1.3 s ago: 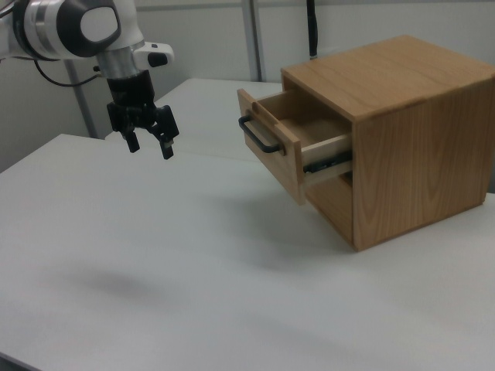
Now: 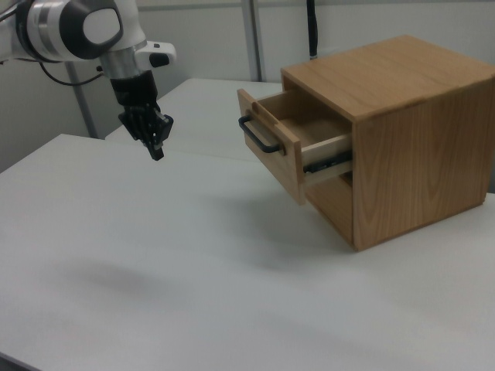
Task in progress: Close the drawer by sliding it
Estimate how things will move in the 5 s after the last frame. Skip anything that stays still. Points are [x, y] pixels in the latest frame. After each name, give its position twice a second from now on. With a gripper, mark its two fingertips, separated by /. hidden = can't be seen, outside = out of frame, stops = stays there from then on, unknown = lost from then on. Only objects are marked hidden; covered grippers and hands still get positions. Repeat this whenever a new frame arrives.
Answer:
wooden drawer with black handle: [300, 139] [300, 139] [300, 139] [302, 138] [312, 131] [319, 126] stops
gripper: [162, 158]/[159, 157] [187, 162]/[186, 162] [222, 159]/[222, 159] [253, 150]/[253, 150] [293, 137]/[293, 137] [309, 133]/[309, 133] [293, 139]/[293, 138] [208, 165]/[208, 165] [170, 166]/[170, 166] [164, 167]/[154, 164] [180, 158]/[150, 151]

